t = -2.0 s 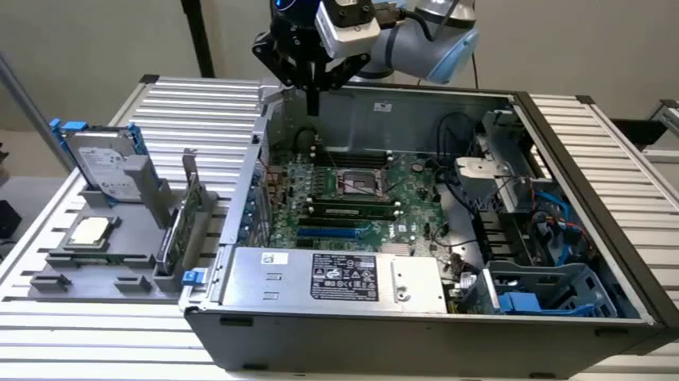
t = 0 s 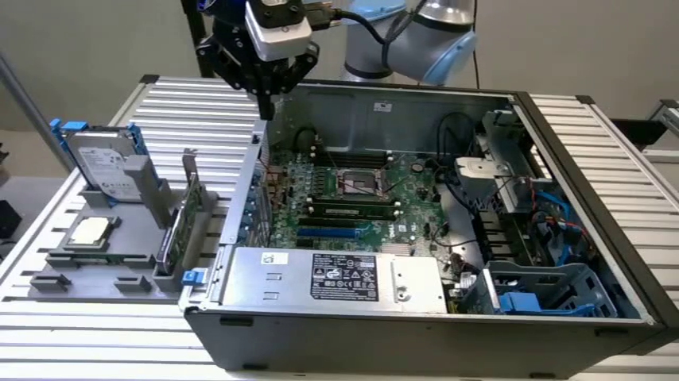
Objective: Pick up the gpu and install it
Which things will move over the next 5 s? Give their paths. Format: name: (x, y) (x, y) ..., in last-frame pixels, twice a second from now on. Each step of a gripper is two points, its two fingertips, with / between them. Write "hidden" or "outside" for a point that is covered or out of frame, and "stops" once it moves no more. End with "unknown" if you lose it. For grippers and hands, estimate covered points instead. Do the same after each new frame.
gripper: (267, 115)/(267, 115) (247, 117)/(247, 117) (229, 119)/(229, 119) (213, 123)/(213, 123) (198, 128)/(198, 128) (184, 134)/(184, 134) (172, 140)/(172, 140) (160, 146)/(160, 146) (150, 151)/(150, 151) stops

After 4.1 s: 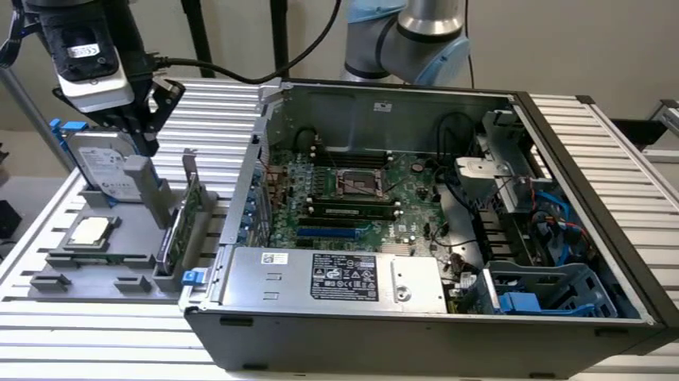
gripper: (150, 151)/(150, 151) (150, 151)/(150, 151) (150, 151)/(150, 151) (150, 151)/(150, 151) (181, 146)/(109, 141) (182, 147)/(110, 142) (184, 153)/(113, 148) (185, 159)/(116, 154) (187, 166)/(118, 161) (188, 173)/(120, 168) (190, 180)/(122, 175)

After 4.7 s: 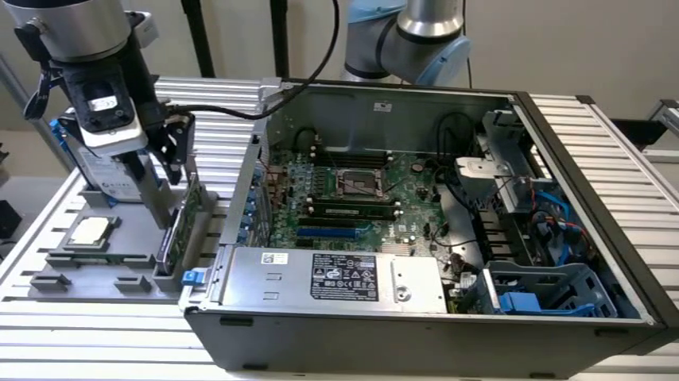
gripper: (189, 175)/(121, 170) (190, 183)/(123, 178) (192, 190)/(126, 185) (195, 196)/(129, 191) (196, 201)/(131, 196) (198, 206)/(134, 201) (200, 209)/(137, 204) (202, 211)/(140, 207) (204, 214)/(143, 210) stops

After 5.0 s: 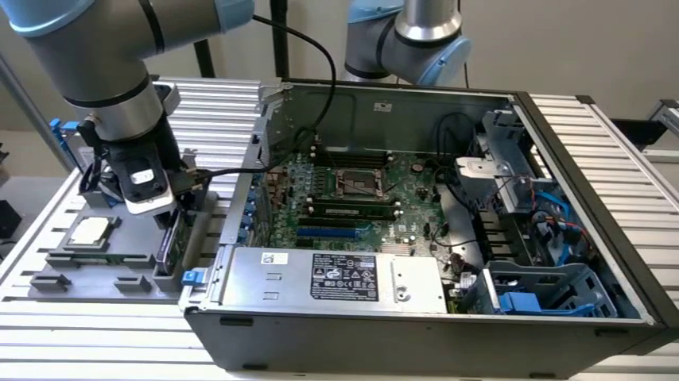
green graphics card: (180, 221) (180, 221) (180, 221) (179, 221) (179, 221) (179, 221) (178, 219) (176, 216) (175, 213) (174, 211) (170, 203)
gripper: (205, 217)/(145, 213) (205, 217)/(145, 212) (205, 217)/(145, 212) (205, 217)/(145, 212) (205, 217)/(145, 212) (205, 217)/(145, 212) (205, 217)/(145, 212) (205, 216)/(145, 213) (204, 211)/(142, 208) (201, 202)/(138, 198) (197, 191)/(131, 187)

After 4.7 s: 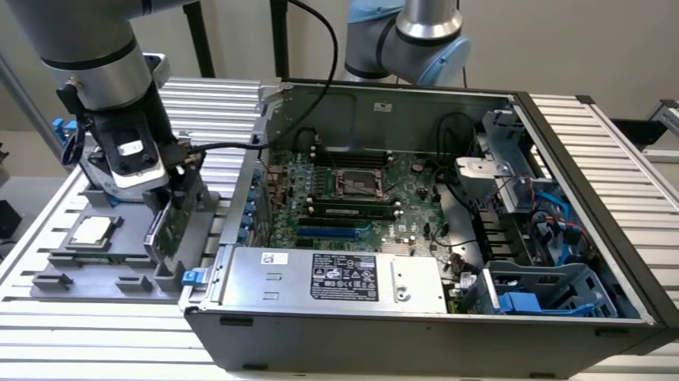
green graphics card: (173, 210) (169, 199) (164, 189) (160, 179) (156, 168) (157, 159) (165, 148) (173, 137) (183, 127) (195, 117) (209, 108)
gripper: (199, 198)/(135, 194) (195, 186)/(129, 182) (161, 178)/(161, 178) (155, 165)/(155, 165) (154, 150)/(154, 150) (158, 139)/(158, 139) (165, 127)/(165, 127) (173, 116)/(173, 116) (183, 105)/(183, 105) (195, 95)/(195, 95) (211, 87)/(211, 87)

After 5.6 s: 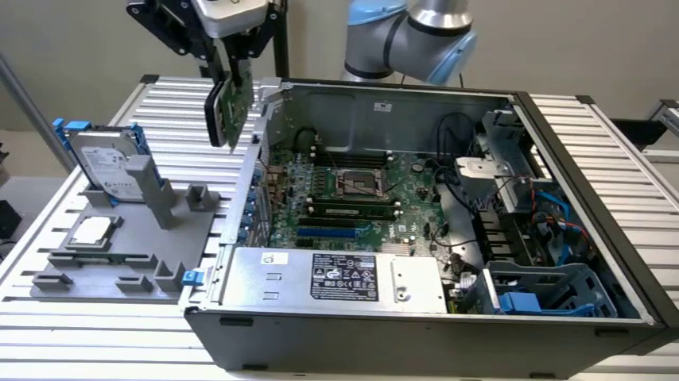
green graphics card: (229, 101) (249, 99) (270, 100) (294, 105) (316, 111) (338, 116) (353, 124) (362, 128) stops
gripper: (233, 78)/(233, 78) (254, 75)/(254, 75) (275, 75)/(275, 75) (300, 84)/(300, 84) (320, 91)/(320, 91) (340, 99)/(340, 99) (357, 107)/(357, 107) stops

